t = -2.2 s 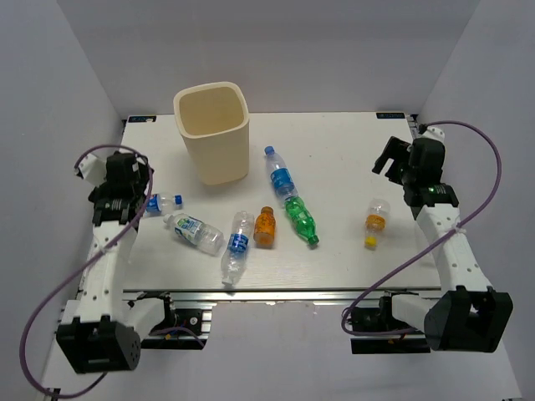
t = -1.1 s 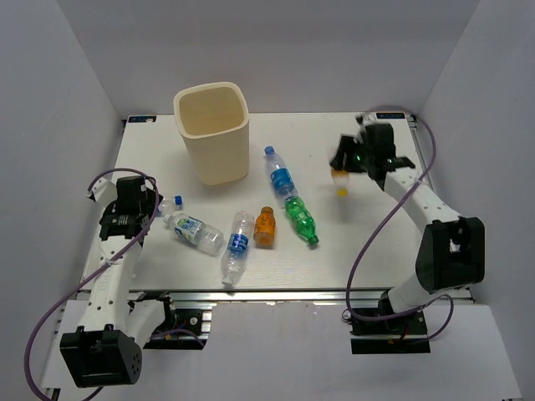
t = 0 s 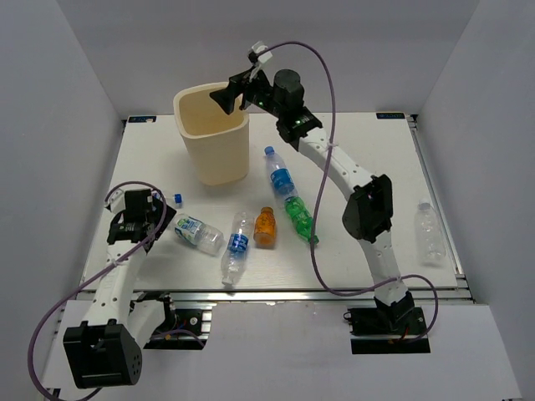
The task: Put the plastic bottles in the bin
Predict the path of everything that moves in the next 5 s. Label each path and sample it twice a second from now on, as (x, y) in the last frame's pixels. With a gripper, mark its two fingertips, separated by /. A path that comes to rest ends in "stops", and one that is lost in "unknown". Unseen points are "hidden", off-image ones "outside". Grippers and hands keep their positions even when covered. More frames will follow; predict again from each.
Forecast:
clear bottle with blue-green label: (196, 232) (196, 232) (195, 233) (186, 212) (179, 139) (201, 110) (222, 137) hidden hidden hidden hidden
green bottle: (302, 221) (302, 221) (302, 221) (302, 221) (302, 221) (302, 221) (303, 219) (289, 176) (245, 116) (212, 101) hidden
robot's left gripper: (153, 237)/(169, 214) (175, 239)/(193, 219) (178, 239)/(197, 221) (177, 215)/(191, 202) (146, 124)/(160, 107) (185, 97)/(208, 82) (171, 115)/(197, 100) (178, 173)/(198, 156) (202, 221)/(222, 210) (208, 223)/(228, 214) (220, 239)/(242, 233)
robot's right gripper: (210, 93)/(229, 78) (289, 118)/(314, 107) (322, 150)/(350, 145) (325, 161)/(352, 156) (315, 178)/(339, 168) (298, 210)/(318, 200) (291, 222)/(308, 213) (291, 202)/(304, 193) (227, 80)/(241, 68) (195, 104)/(214, 88) (266, 110)/(294, 97)

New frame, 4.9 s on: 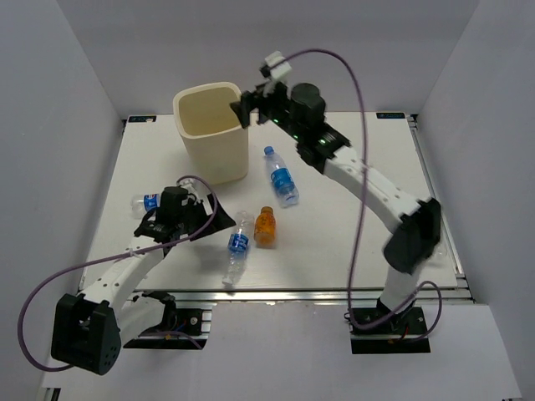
slim blue-label bottle with white cap: (237, 246) (236, 246) (223, 226) (210, 131) (206, 90) hidden hidden hidden hidden hidden hidden
small blue-label bottle with blue cap: (156, 204) (156, 204) (156, 204) (156, 204) (156, 204) (156, 204) (156, 204) (156, 204) (150, 187) (136, 134) (188, 75)
robot's left gripper: (215, 231)/(235, 223) (219, 246)/(243, 244) (219, 235)/(234, 233) (202, 137)/(220, 132) (193, 85)/(210, 79) (180, 88)/(210, 78) (130, 154)/(149, 132) (136, 208)/(144, 183) (145, 213)/(149, 198) (125, 129)/(131, 115) (180, 66)/(193, 58)
robot's right gripper: (231, 103)/(256, 87) (317, 167)/(344, 163) (329, 182)/(354, 182) (330, 185)/(356, 183) (328, 188)/(353, 185) (328, 189)/(353, 186) (328, 190)/(353, 187) (329, 190)/(354, 187) (330, 190)/(356, 188) (325, 195)/(349, 191) (321, 196)/(345, 192)

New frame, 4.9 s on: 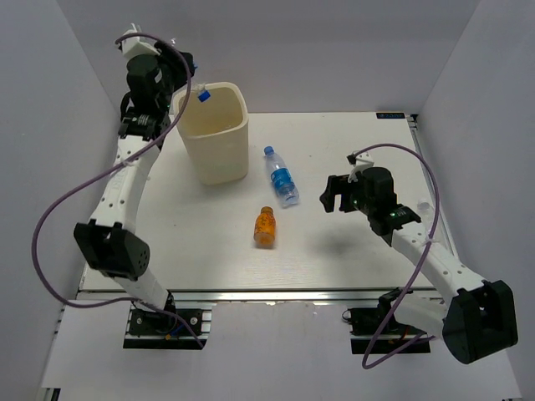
small blue-label bottle with blue cap: (186, 71) (209, 113) (210, 124) (210, 124) (210, 124) hidden (210, 124) hidden hidden hidden hidden
orange bottle: (265, 227) (265, 227) (265, 227) (265, 226) (262, 217) (241, 119) (216, 114) (212, 124) (212, 125) (212, 125) hidden
large blue-label bottle with blue cap: (282, 177) (282, 177) (282, 177) (282, 177) (282, 177) (282, 177) (282, 177) (282, 177) (281, 176) (289, 165) (285, 165)
robot's left gripper: (176, 64)/(188, 55) (193, 83)/(219, 72) (241, 159)/(266, 159) (254, 223)/(277, 226) (258, 220)/(276, 222) (243, 121)/(265, 122) (200, 100)/(226, 98) (188, 93)/(217, 89) (196, 122)/(223, 118) (230, 131)/(254, 129) (263, 135)/(284, 132)
robot's right gripper: (321, 197)/(345, 193) (330, 189)/(356, 186) (350, 186)/(378, 189) (358, 189)/(386, 193) (363, 187)/(392, 192) (348, 184)/(376, 183) (327, 192)/(352, 184) (284, 175)/(305, 165) (275, 189)/(292, 182) (287, 182)/(299, 178) (283, 183)/(294, 175)

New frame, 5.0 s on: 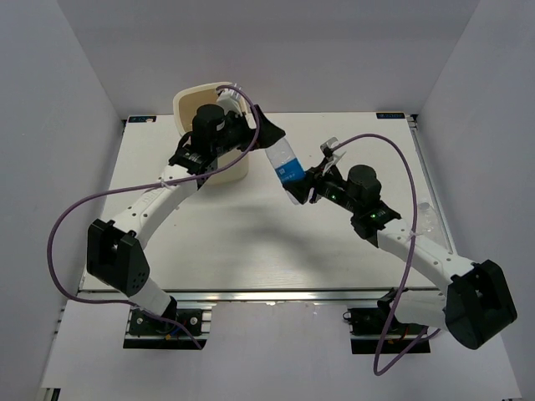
large blue-label bottle with blue cap: (285, 165) (271, 153) (227, 97) (210, 103) (208, 109) stops
clear unlabelled bottle: (430, 233) (430, 233) (430, 233) hidden (430, 233) (430, 233) (425, 229) (375, 186) (322, 177) (308, 172) (281, 134)
robot's left gripper: (263, 135)/(284, 132) (269, 131)/(278, 130) (202, 50)/(213, 46) (175, 92)/(196, 77) (165, 58)/(189, 44) (148, 84)/(176, 72) (142, 100)/(169, 86) (209, 103)/(232, 95) (278, 136)/(297, 133) (292, 138)/(303, 137) (279, 117)/(287, 116)
robot's right gripper: (283, 183)/(293, 176) (281, 186)/(299, 172) (313, 172)/(338, 168) (401, 185)/(426, 201) (422, 205)/(448, 219) (414, 218)/(441, 227) (413, 227)/(436, 234) (364, 190)/(380, 187) (307, 185)/(317, 174) (293, 177)/(302, 166) (293, 180)/(306, 163)

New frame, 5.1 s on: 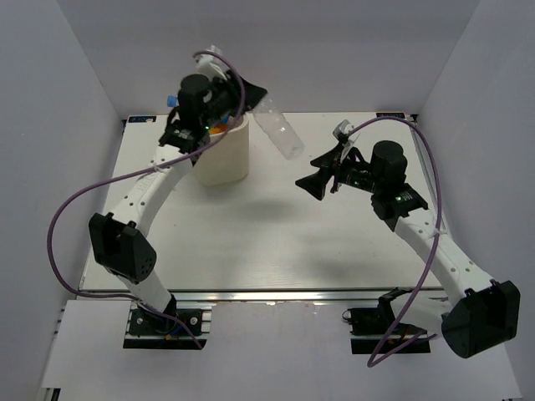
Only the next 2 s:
clear unlabelled bottle: (275, 124) (198, 92) (207, 113) (209, 121) (209, 121)
robot's left gripper: (257, 93)/(265, 90) (165, 72)/(171, 64) (175, 103)/(181, 96) (170, 108)/(188, 90) (124, 114)/(145, 91)
robot's right gripper: (296, 180)/(310, 162) (304, 185)/(322, 169) (304, 188)/(322, 173) (304, 188)/(322, 174) (319, 177)/(343, 171)

